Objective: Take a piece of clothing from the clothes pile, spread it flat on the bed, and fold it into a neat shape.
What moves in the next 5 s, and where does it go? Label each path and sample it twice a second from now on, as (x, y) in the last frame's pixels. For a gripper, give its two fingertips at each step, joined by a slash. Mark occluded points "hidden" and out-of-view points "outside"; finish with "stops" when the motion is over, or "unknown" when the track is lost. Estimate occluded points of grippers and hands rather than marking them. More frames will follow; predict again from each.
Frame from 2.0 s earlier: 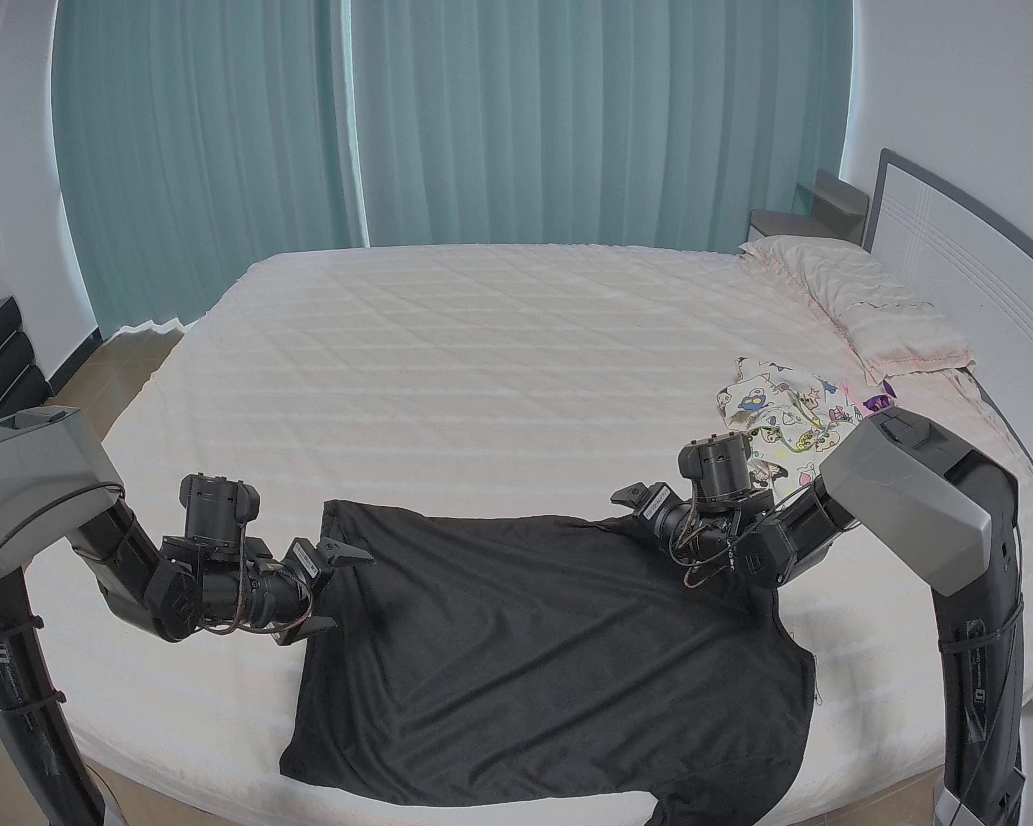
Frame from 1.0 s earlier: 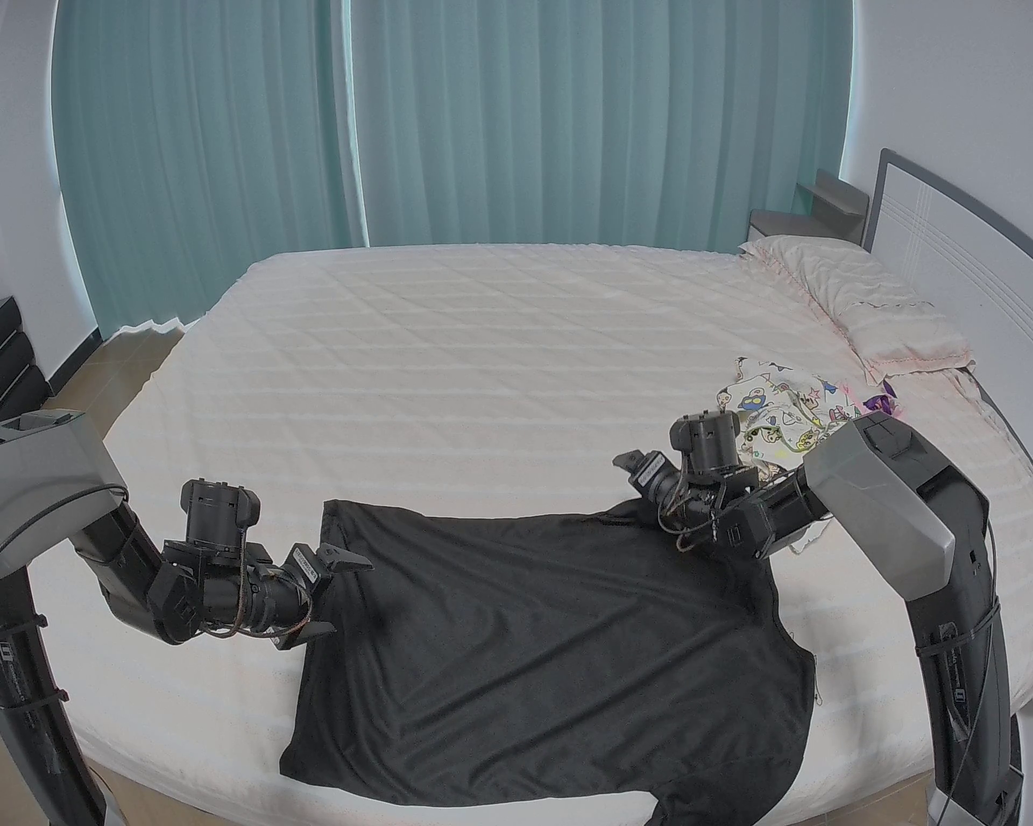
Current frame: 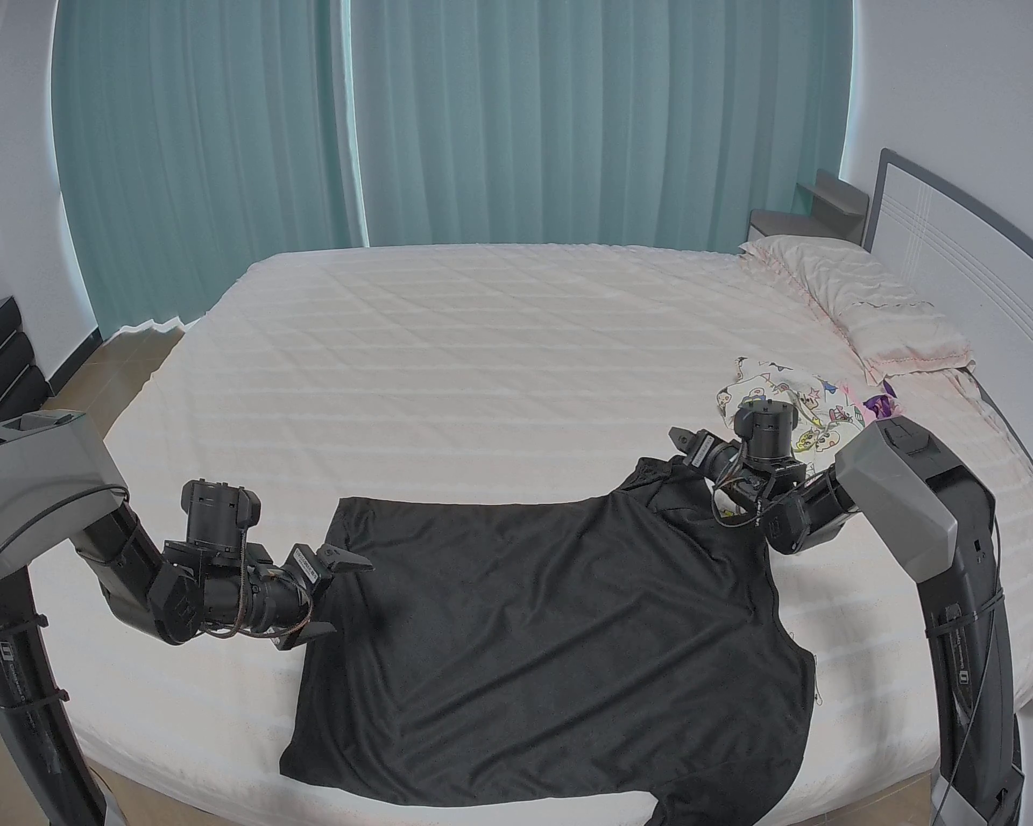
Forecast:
robot's left gripper: (332, 626)/(369, 567) (332, 626)/(369, 567) (333, 626)/(370, 567) (332, 625)/(369, 566) (328, 612)/(365, 553) (315, 529)/(357, 479) (321, 514)/(367, 474) (326, 524)/(374, 489) (338, 490)/(341, 488) (323, 478)/(326, 476) (329, 512)/(374, 475)
robot's right gripper: (677, 432)/(726, 460) (695, 454)/(743, 480) (683, 485)/(728, 507) (709, 496)/(711, 498) (726, 444)/(728, 446) (731, 451)/(733, 453) (734, 455)/(736, 456) (734, 456)/(737, 458) (737, 450)/(740, 452) (740, 441)/(742, 442) (734, 454)/(736, 456)

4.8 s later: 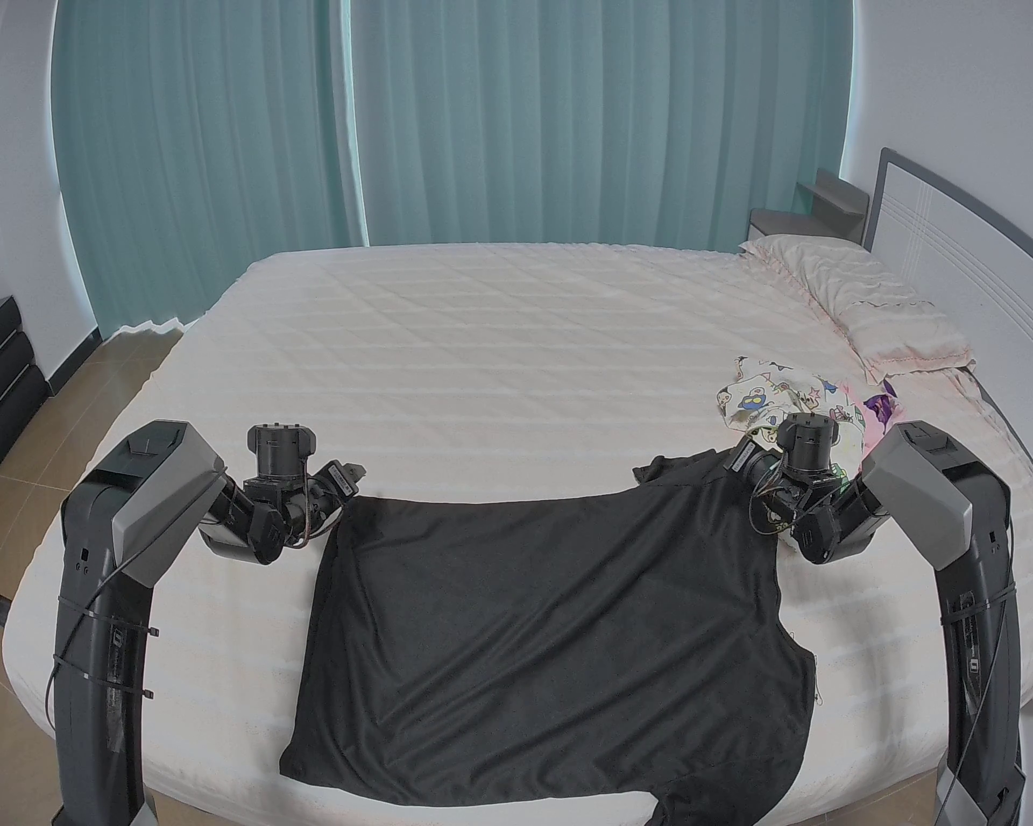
black T-shirt: (566, 647) (566, 647) (562, 623) (560, 618) (558, 634) (558, 621) (558, 608) (559, 591) (560, 569) (560, 555) (558, 556)
robot's left gripper: (322, 504)/(360, 473) (346, 512)/(371, 494) (327, 463)/(330, 461) (324, 470)/(327, 468) (306, 493)/(352, 458) (284, 520)/(331, 481) (276, 620)/(326, 575) (293, 696)/(345, 653) (300, 660)/(345, 609) (306, 650)/(354, 607) (320, 651)/(323, 649)
robot's right gripper: (735, 451)/(737, 453) (734, 456)/(736, 458) (739, 436)/(741, 438) (739, 428)/(741, 429) (712, 431)/(753, 462) (732, 464)/(776, 497) (765, 552)/(808, 589) (784, 596)/(822, 636) (779, 603)/(819, 641) (775, 606)/(816, 643) (768, 625)/(812, 658)

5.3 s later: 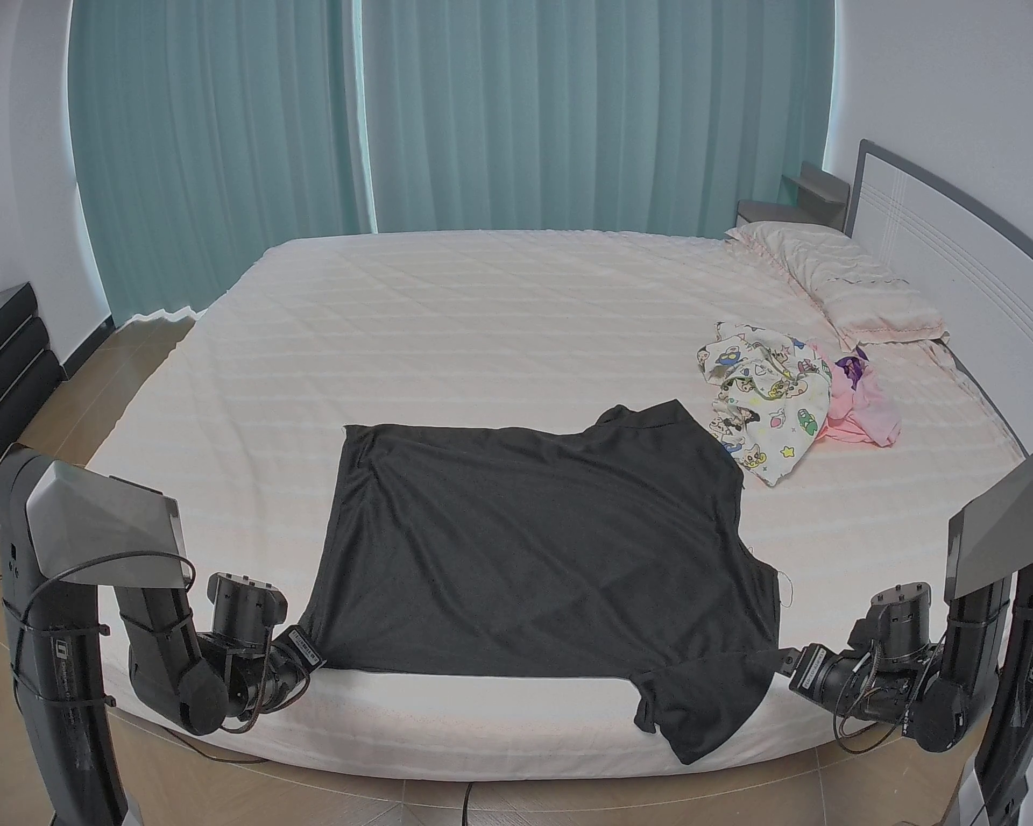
black T-shirt: (555, 557) (554, 557) (554, 557) (552, 553) (552, 550) (552, 550) (552, 550) (552, 550) (551, 552) (547, 563) (542, 573)
robot's left gripper: (303, 660)/(306, 658) (296, 655)/(298, 652) (296, 656)/(299, 654) (296, 658)/(299, 655) (296, 659)/(299, 656) (296, 659)/(299, 656) (296, 659)/(299, 657) (296, 659)/(299, 657) (297, 660)/(299, 657) (297, 660)/(299, 657) (282, 672)/(286, 671)
robot's right gripper: (759, 655)/(806, 684) (742, 669)/(789, 692) (750, 652)/(754, 654) (759, 609)/(762, 610) (738, 584)/(768, 591) (757, 616)/(801, 630) (723, 694)/(771, 705) (702, 705)/(754, 715) (715, 697)/(734, 701) (755, 712)/(758, 713) (770, 737)/(773, 737)

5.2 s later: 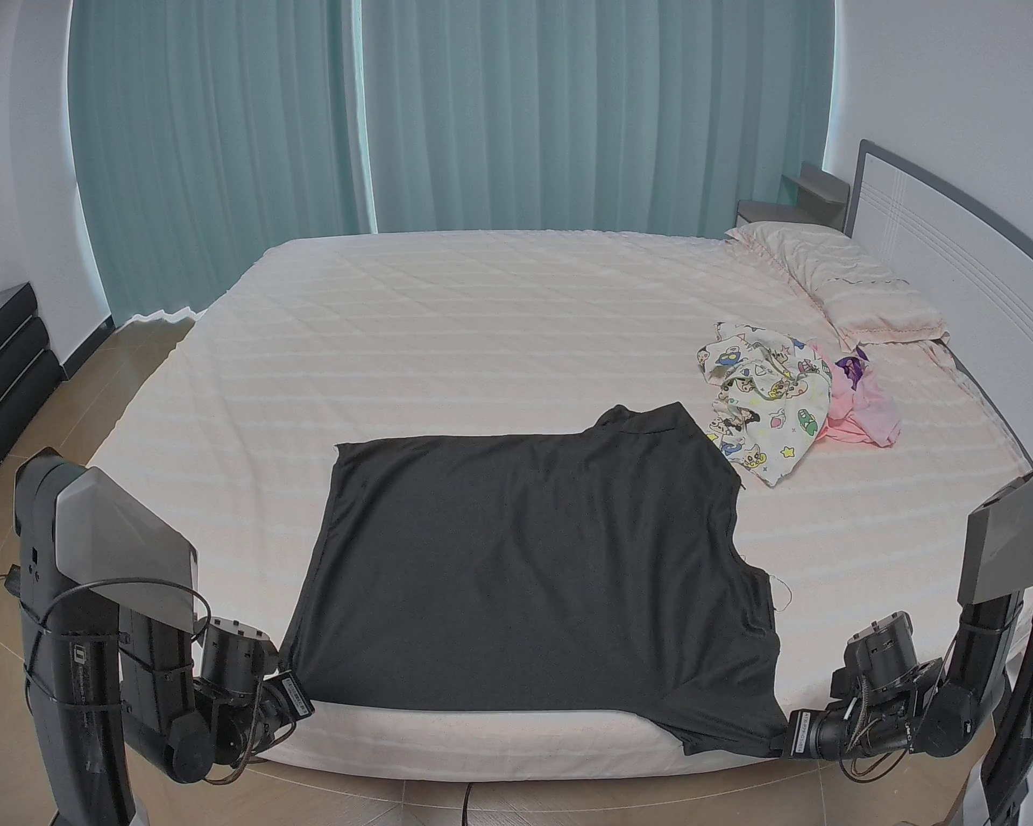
black T-shirt: (541, 578) (539, 587) (539, 597) (539, 606) (539, 597) (537, 576) (536, 566) (538, 564) stops
robot's left gripper: (280, 693)/(284, 691) (283, 716)/(287, 715) (290, 735)/(294, 734) (295, 764)/(299, 764) (296, 711)/(300, 711) (286, 669)/(290, 668) (282, 646)/(286, 645) (282, 627)/(286, 626) (287, 614)/(291, 613) (296, 598)/(300, 596) (301, 593)/(305, 591)
robot's right gripper: (776, 743)/(779, 743) (782, 752)/(785, 752) (790, 754)/(794, 754) (797, 759)/(801, 759) (798, 700)/(802, 700) (794, 620)/(797, 621) (789, 576)/(793, 577) (785, 549)/(788, 551) (774, 536)/(778, 537) (759, 525)/(763, 527) (743, 518)/(746, 519)

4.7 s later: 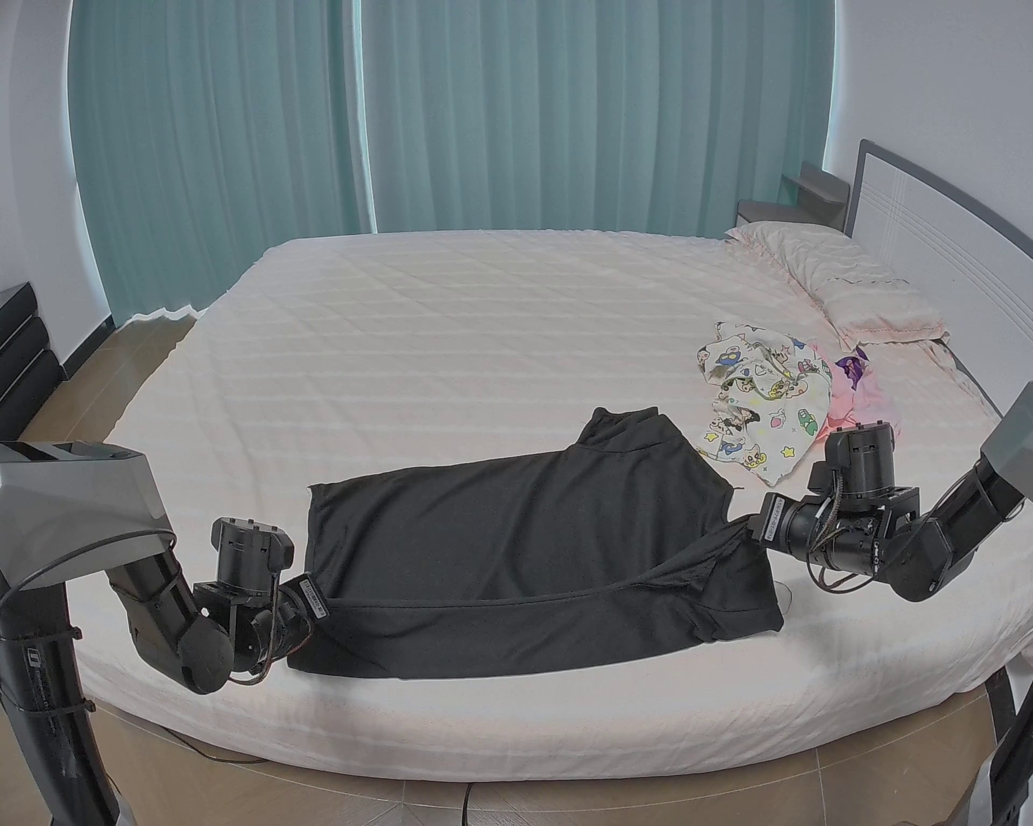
black T-shirt: (539, 557) (537, 557) (537, 557) (537, 557) (536, 557) (536, 557) (537, 558) (534, 570) (534, 590) (534, 610) (534, 626)
robot's left gripper: (300, 600)/(303, 598) (303, 589)/(306, 587) (306, 588)/(310, 586) (279, 599)/(338, 570) (252, 602)/(309, 570) (248, 638)/(306, 605) (260, 648)/(316, 611) (258, 639)/(312, 600) (258, 644)/(312, 605) (272, 651)/(324, 615) (265, 685)/(323, 659)
robot's right gripper: (752, 522)/(756, 523) (737, 514)/(741, 515) (730, 517)/(733, 519) (726, 521)/(729, 522) (733, 537)/(736, 538) (748, 593)/(757, 595) (737, 594)/(795, 609) (756, 580)/(806, 607) (752, 604)/(800, 628) (752, 635)/(799, 638) (748, 640)/(794, 642)

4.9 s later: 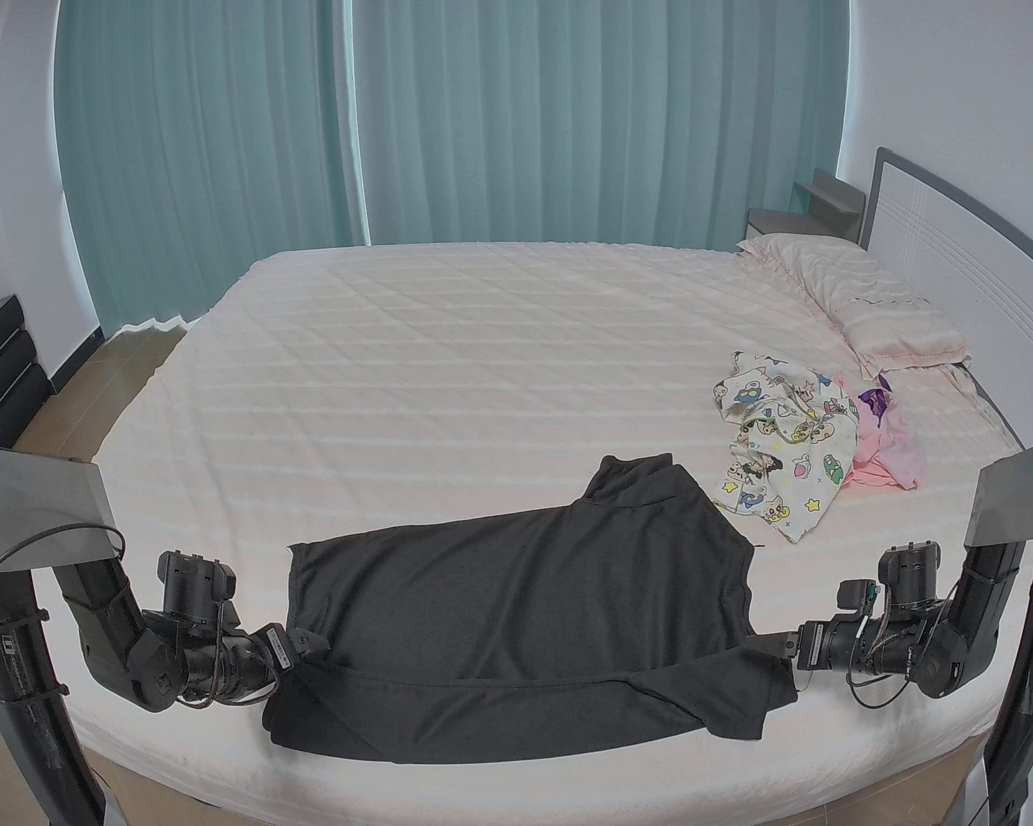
robot's left gripper: (269, 675)/(325, 644) (258, 701)/(315, 687) (281, 715)/(286, 715) (273, 731)/(277, 731) (240, 724)/(300, 723) (263, 660)/(316, 640) (279, 665)/(320, 650) (295, 667)/(298, 666) (294, 672)/(297, 671) (288, 669)/(291, 668) (286, 661)/(289, 660)
robot's right gripper: (748, 638)/(794, 640) (747, 649)/(793, 651) (747, 651)/(792, 653) (747, 651)/(792, 652) (747, 650)/(793, 651) (747, 648)/(793, 649) (747, 639)/(792, 641) (732, 637)/(777, 639) (749, 647)/(752, 647) (759, 619)/(762, 620) (760, 614)/(763, 614)

